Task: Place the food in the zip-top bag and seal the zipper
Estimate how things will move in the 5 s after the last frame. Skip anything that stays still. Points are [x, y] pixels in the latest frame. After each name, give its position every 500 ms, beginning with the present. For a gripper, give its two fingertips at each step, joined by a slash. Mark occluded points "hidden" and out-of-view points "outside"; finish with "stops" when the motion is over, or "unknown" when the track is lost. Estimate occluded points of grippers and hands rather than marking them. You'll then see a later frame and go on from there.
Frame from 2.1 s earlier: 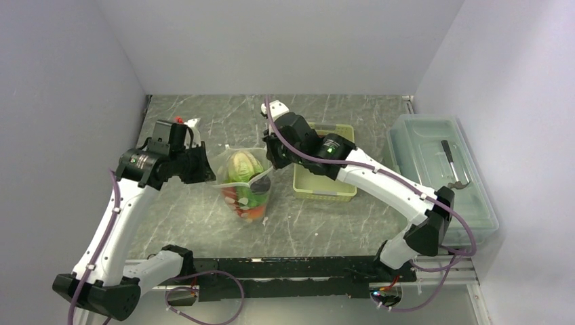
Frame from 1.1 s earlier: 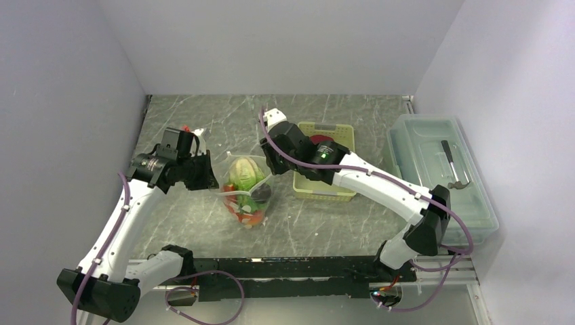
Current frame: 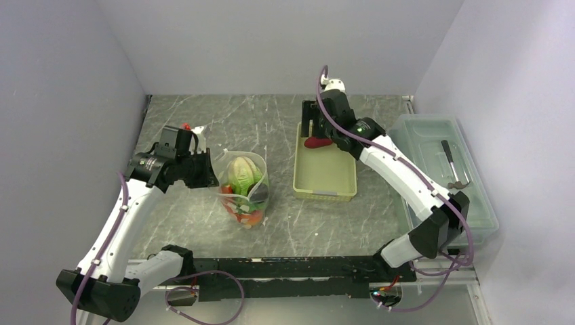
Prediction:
dark red sweet potato: [321, 141] [320, 141] [319, 141] [319, 141] [319, 141] [321, 143] [323, 143] [308, 135] [276, 133] [259, 144] [251, 158]
robot's right gripper: [304, 126]/[327, 126] [313, 126]/[332, 135] [314, 135]/[328, 148] [312, 136]/[325, 149] [316, 136]/[326, 148] [319, 140]/[326, 149] [323, 137]/[332, 145] [305, 132]/[317, 134] [270, 138]/[282, 131] [246, 152]/[256, 140] [229, 163]/[238, 151]

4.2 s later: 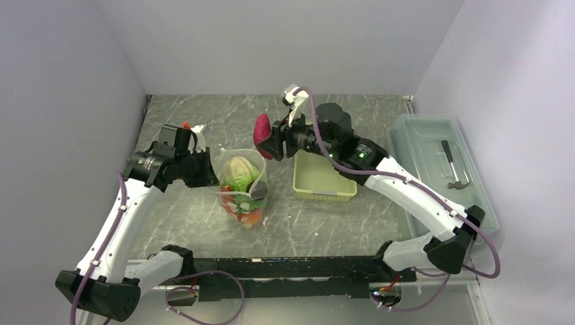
dark red sweet potato: [263, 136] [255, 150] [246, 164] [239, 178] [240, 180] stops
robot's right gripper: [258, 144]/[269, 134] [235, 156]/[244, 144] [230, 172]/[239, 160] [237, 188]/[245, 175] [232, 191]/[241, 179] [229, 190]/[243, 173] [234, 180]/[251, 163] [257, 176]/[275, 160] [265, 186]/[282, 170] [249, 163]/[262, 144] [235, 156]/[244, 139]

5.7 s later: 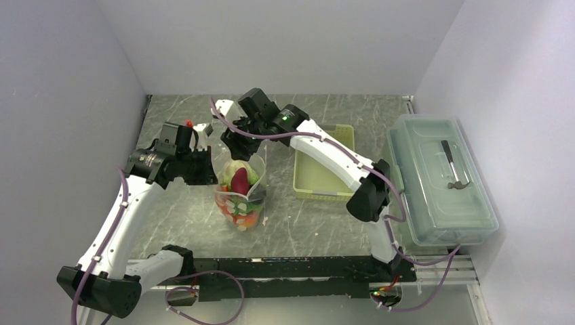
clear zip-top bag: [241, 189] [241, 188] [244, 179] [245, 176] [241, 168] [240, 180] [240, 186] stops
dark red sweet potato: [240, 183] [239, 182] [239, 179] [241, 178] [236, 172] [231, 180] [231, 184] [236, 184] stops
robot's left gripper: [217, 181]/[217, 181] [217, 182]/[217, 182] [207, 170]/[223, 170] [199, 165]/[221, 164] [192, 167]/[220, 166] [196, 154]/[224, 156] [210, 162]/[234, 164] [220, 160]/[242, 165] [223, 169]/[244, 174] [219, 174]/[240, 177] [208, 184]/[232, 180]
robot's right gripper: [233, 158]/[239, 147] [236, 156]/[237, 156] [241, 149]/[241, 149] [244, 149]/[245, 149] [243, 142]/[243, 142] [238, 152]/[238, 152] [244, 157]/[245, 157] [249, 158]/[249, 158] [244, 155]/[244, 155] stops

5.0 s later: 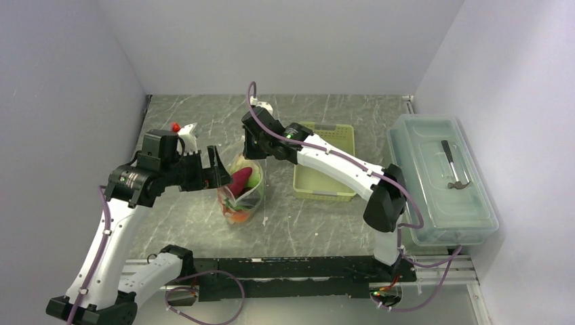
clear zip-top bag: [241, 188] [241, 188] [242, 188] [243, 188] [243, 188] [242, 189] [243, 201] [239, 210] [241, 216] [245, 231] [243, 237]
dark red sweet potato: [239, 182] [237, 180] [239, 179] [240, 178] hidden [242, 175] [243, 181] [238, 188] [244, 198] [252, 216] [250, 221]
robot's left gripper: [208, 183]/[232, 180] [208, 194]/[231, 190] [214, 204]/[238, 202] [224, 194]/[250, 196] [233, 190]/[246, 192] [238, 191]/[238, 191] [232, 190]/[232, 190] [227, 197]/[227, 197] [228, 209]/[228, 209] [232, 223]/[232, 223] [229, 230]/[229, 230]
robot's right gripper: [245, 154]/[245, 154] [241, 152]/[241, 152] [242, 152]/[242, 152] [242, 152]/[242, 152] [243, 153]/[243, 153] [246, 153]/[246, 153] [252, 148]/[262, 148] [261, 149]/[274, 144] [280, 173]/[289, 157] [286, 196]/[288, 169] [287, 202]/[283, 177]

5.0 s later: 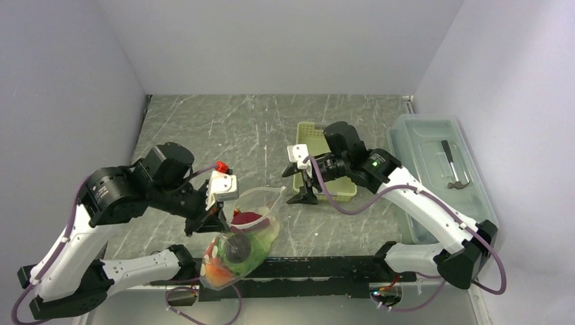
clear zip-top bag: [243, 237] [242, 237] [238, 238] [257, 221] [280, 209] [269, 223] [266, 230] [268, 227] [269, 229] [265, 230] [260, 230]
dark red sweet potato: [250, 221] [247, 221] [245, 222] [255, 212] [263, 207] [254, 222] [254, 234] [259, 232] [258, 232] [251, 232] [243, 232]
robot's left gripper: [229, 230]/[229, 230] [227, 231]/[227, 231] [227, 231]/[227, 231] [223, 216]/[224, 225] [232, 197]/[237, 212] [255, 187]/[259, 213] [273, 184]/[275, 217] [276, 195]/[277, 225] [275, 200]/[278, 227] [273, 210]/[274, 215] [268, 214]/[268, 214]
robot's right gripper: [287, 202]/[282, 177] [280, 201]/[274, 182] [276, 194]/[276, 194] [283, 191]/[283, 190] [281, 197]/[281, 196] [277, 207]/[277, 206] [277, 212]/[277, 211] [280, 208]/[280, 207] [277, 204]/[277, 203] [277, 201]/[277, 200] [274, 199]/[274, 191]

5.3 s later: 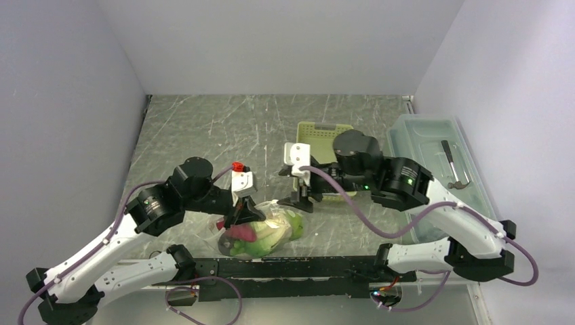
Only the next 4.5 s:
robot's left gripper: [265, 218]/[265, 218] [262, 218]/[262, 218] [260, 216]/[260, 216] [259, 213]/[259, 213] [255, 213]/[255, 213] [255, 212]/[255, 212] [256, 213]/[256, 213] [256, 212]/[256, 212] [255, 203]/[256, 216] [249, 184]/[256, 213]
robot's right gripper: [278, 201]/[279, 175] [277, 213]/[279, 188] [275, 219]/[275, 201] [274, 216]/[274, 216] [281, 220]/[280, 211] [269, 217]/[268, 193] [254, 208]/[253, 192] [251, 206]/[250, 199] [252, 206]/[252, 206] [256, 202]/[256, 202]

